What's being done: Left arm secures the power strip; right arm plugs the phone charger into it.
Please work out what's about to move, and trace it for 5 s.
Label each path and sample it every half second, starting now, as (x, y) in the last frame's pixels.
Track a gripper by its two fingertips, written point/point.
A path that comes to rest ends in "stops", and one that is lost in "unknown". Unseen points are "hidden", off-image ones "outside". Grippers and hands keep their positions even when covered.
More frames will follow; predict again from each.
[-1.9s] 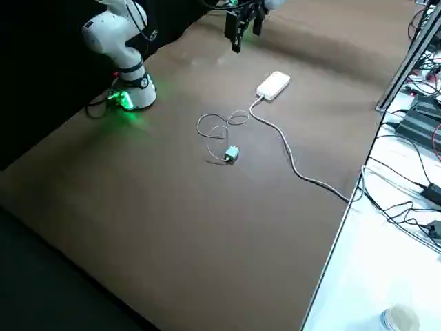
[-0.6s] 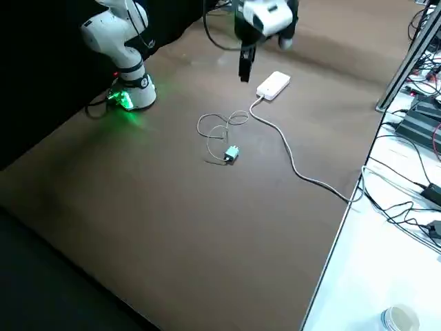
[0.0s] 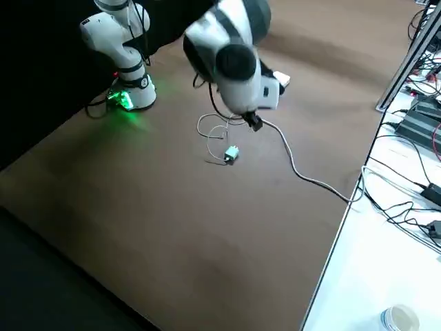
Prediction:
robot's left gripper: outside outside (313, 18)/(313, 18) (300, 37)/(300, 37) (289, 52)/(289, 53) (281, 64)/(281, 64) (277, 70)/(277, 70) stops
robot's right gripper: (251, 124)/(233, 102) (247, 140)/(226, 126) (242, 150)/(221, 142) (240, 155)/(220, 146) (243, 156)/(224, 146) (243, 156)/(225, 147) (243, 156)/(224, 147) (239, 158)/(221, 148) (239, 155)/(225, 148) (239, 155)/(228, 150) (239, 155)/(230, 150)

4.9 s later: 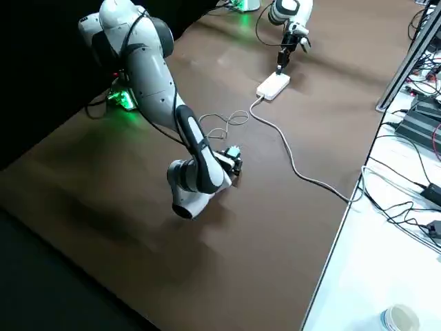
light blue phone charger with white cable: (232, 153) (235, 153) hidden hidden hidden hidden (273, 64) (265, 57) (258, 49) (259, 51) (270, 62)
robot's right gripper: (239, 155)/(230, 150) (241, 156)/(232, 151) (246, 144)/(237, 136) (255, 112)/(249, 98) (264, 89)/(263, 75) (272, 74)/(275, 61) (263, 62)/(269, 52) (243, 43)/(250, 36) (242, 37)/(247, 31) (254, 57)/(259, 52) (267, 69)/(272, 63)

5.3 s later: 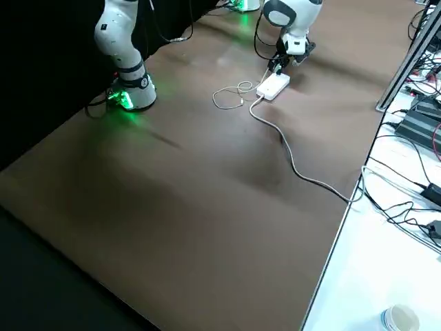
light blue phone charger with white cable: (276, 68) (275, 72) (274, 75) (272, 77) stops
robot's right gripper: (271, 71)/(276, 65) (271, 74)/(277, 68) (270, 78)/(275, 73) (269, 79)/(274, 74) (267, 83)/(273, 78) stops

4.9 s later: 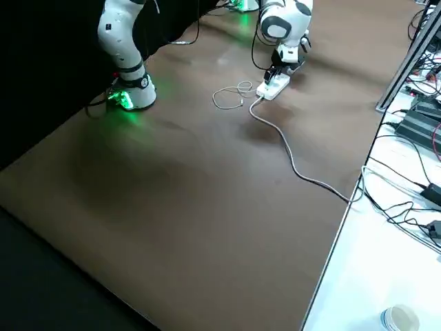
robot's left gripper: (279, 73)/(279, 73) (279, 73)/(279, 73) (279, 73)/(279, 73) (281, 73)/(281, 73) (285, 71)/(285, 71) (294, 61)/(294, 61) (316, 36)/(316, 36) (343, 0)/(343, 0) outside outside outside
robot's right gripper: (267, 84)/(272, 79) (267, 84)/(272, 80) (267, 84)/(276, 77) (284, 72)/(298, 64) (281, 53)/(303, 42) (254, 39)/(275, 23) (250, 39)/(267, 22) (256, 40)/(271, 23) (253, 39)/(269, 23) stops

